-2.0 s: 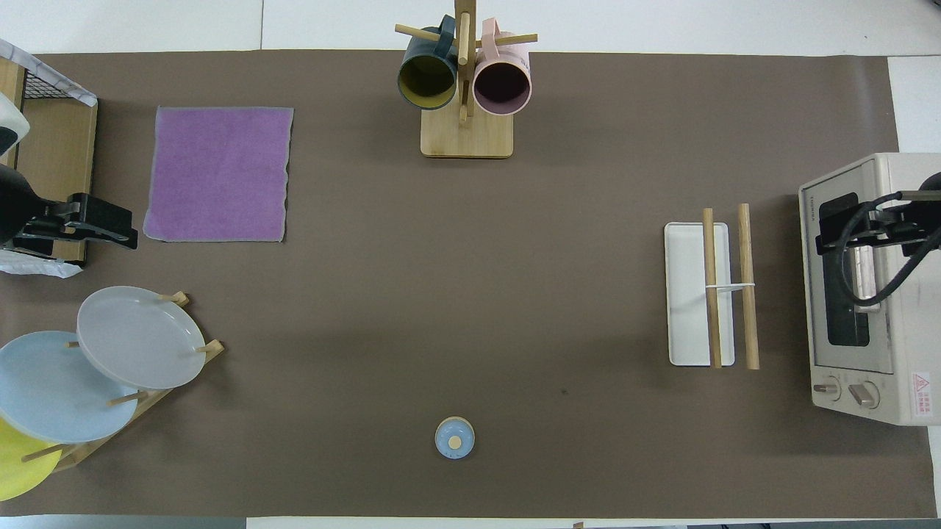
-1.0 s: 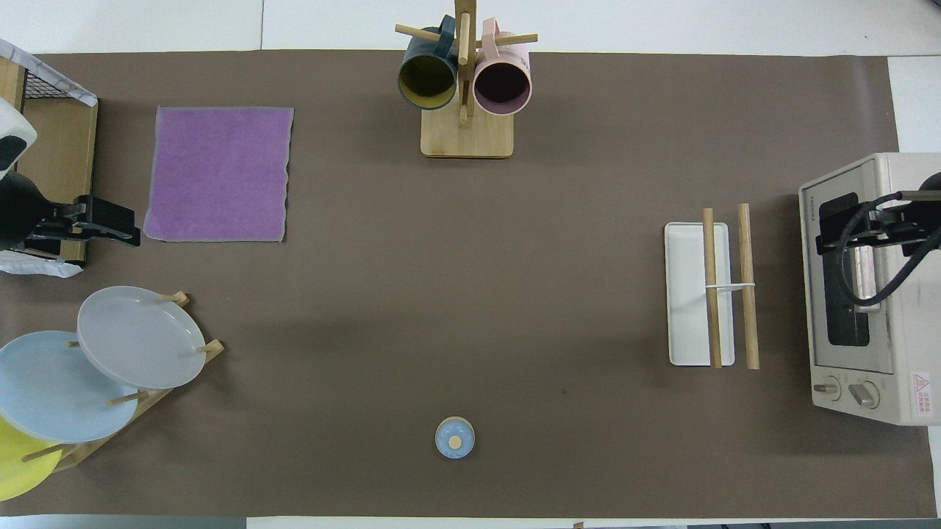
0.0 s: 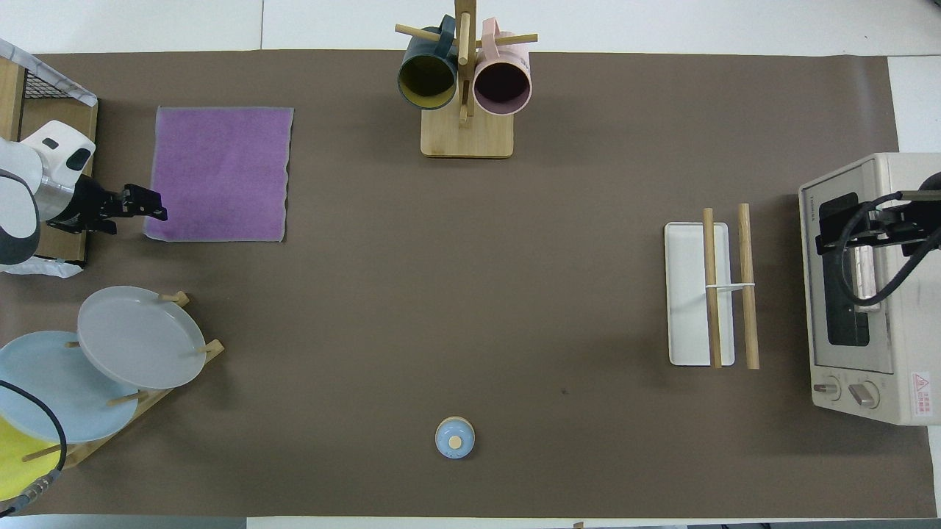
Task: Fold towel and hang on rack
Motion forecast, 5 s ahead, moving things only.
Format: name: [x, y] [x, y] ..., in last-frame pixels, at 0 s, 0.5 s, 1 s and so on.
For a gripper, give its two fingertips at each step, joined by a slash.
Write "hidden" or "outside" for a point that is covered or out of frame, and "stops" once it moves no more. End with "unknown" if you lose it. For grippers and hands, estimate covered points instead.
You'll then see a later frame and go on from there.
purple and grey towel: [219, 173] [219, 173] [219, 173] [219, 173] [219, 173] [219, 173] [236, 171] [257, 177] stops
robot's left gripper: [161, 213]/[113, 227] [156, 211]/[118, 225] [159, 214]/[142, 221] [151, 217]/[150, 218] [149, 214]/[149, 214] [155, 207]/[154, 207] [211, 191]/[210, 191] [297, 229]/[282, 225] [249, 212]/[200, 207] [234, 199]/[194, 209] [252, 203]/[215, 216]

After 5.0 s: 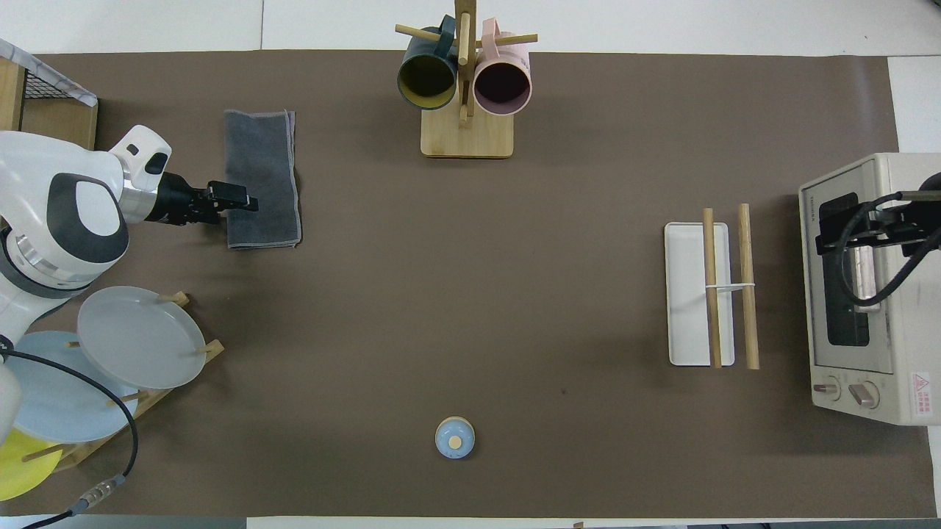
purple and grey towel: [262, 178] [262, 178] [262, 178] [262, 177] [262, 175] [263, 191] [285, 181] [284, 182] [305, 188] [360, 194] [364, 203]
robot's left gripper: [252, 203]/[216, 216] [251, 205]/[228, 213] [253, 202]/[235, 208] [247, 204]/[244, 205] [248, 184]/[245, 185] [249, 167]/[247, 170] [272, 157]/[271, 161] [268, 147]/[268, 152] [302, 140]/[304, 145] [354, 151]/[356, 155] [356, 164]/[359, 168]
robot's right gripper: [904, 245]/[824, 244] [904, 245]/[824, 244] [904, 245]/[824, 244] [904, 245]/[824, 244] [904, 245]/[824, 244] [896, 250]/[818, 249] [800, 256]/[737, 233] [629, 254]/[589, 194] [531, 235]/[533, 153] [454, 258]/[460, 178] [419, 239]/[430, 162]

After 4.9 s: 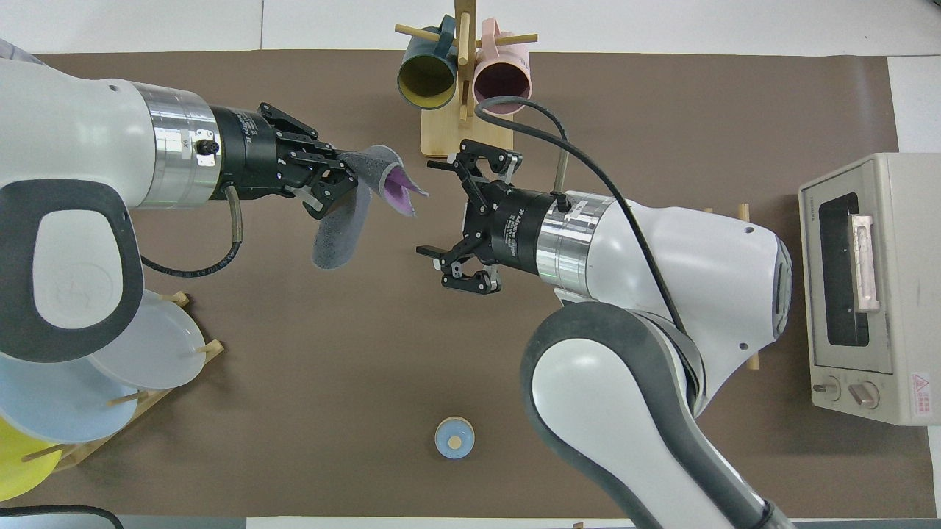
purple and grey towel: [362, 200] [372, 214] [365, 213] [363, 214] [374, 218] [431, 226] [517, 241] [631, 254] [679, 272] [719, 275] [732, 276]
robot's left gripper: [353, 159]/[356, 163] [356, 171]/[359, 174] [356, 170]/[359, 174] [355, 170]/[359, 173] [355, 170]/[359, 173] [339, 156]/[369, 190] [320, 150]/[363, 204] [278, 153]/[303, 221] [205, 153]/[202, 226] [162, 171]/[124, 226] [132, 206]/[62, 229]
robot's right gripper: [426, 245]/[435, 167] [396, 222]/[407, 145] [388, 209]/[399, 133] [382, 186]/[386, 151] [382, 172]/[382, 170] [401, 195]/[400, 194] [521, 231]/[519, 231] [640, 237]/[639, 236] [711, 259]/[710, 258] [774, 269]/[773, 269] [781, 269]/[780, 269]

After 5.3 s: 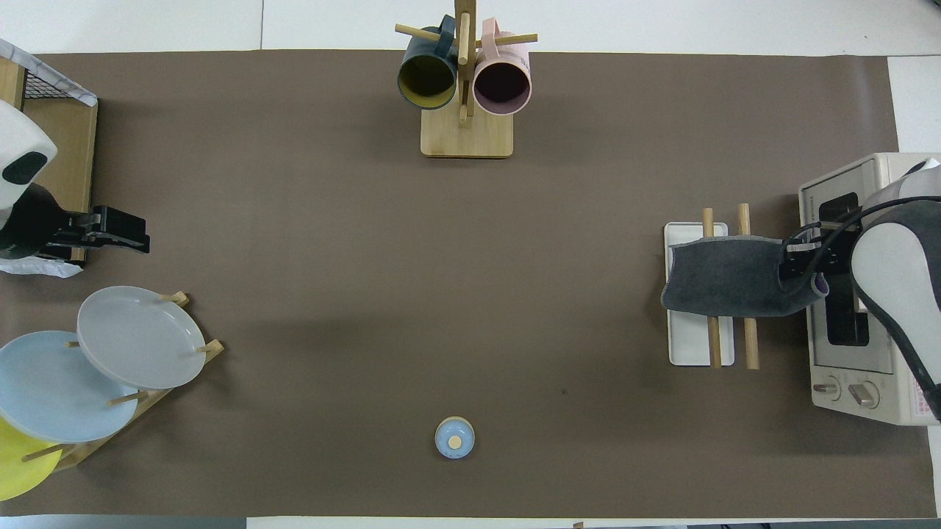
purple and grey towel: [740, 276] [723, 277] stops
robot's left gripper: [140, 241]/[66, 249] [155, 234]/[82, 239] [148, 226]/[72, 230] [140, 229]/[64, 234] stops
robot's right gripper: [785, 271]/[783, 270] [805, 272]/[768, 268] [842, 257]/[780, 254] [880, 253]/[807, 256] [883, 246]/[809, 250] [882, 232]/[805, 239] [899, 247]/[821, 251] [897, 237]/[819, 239] stops

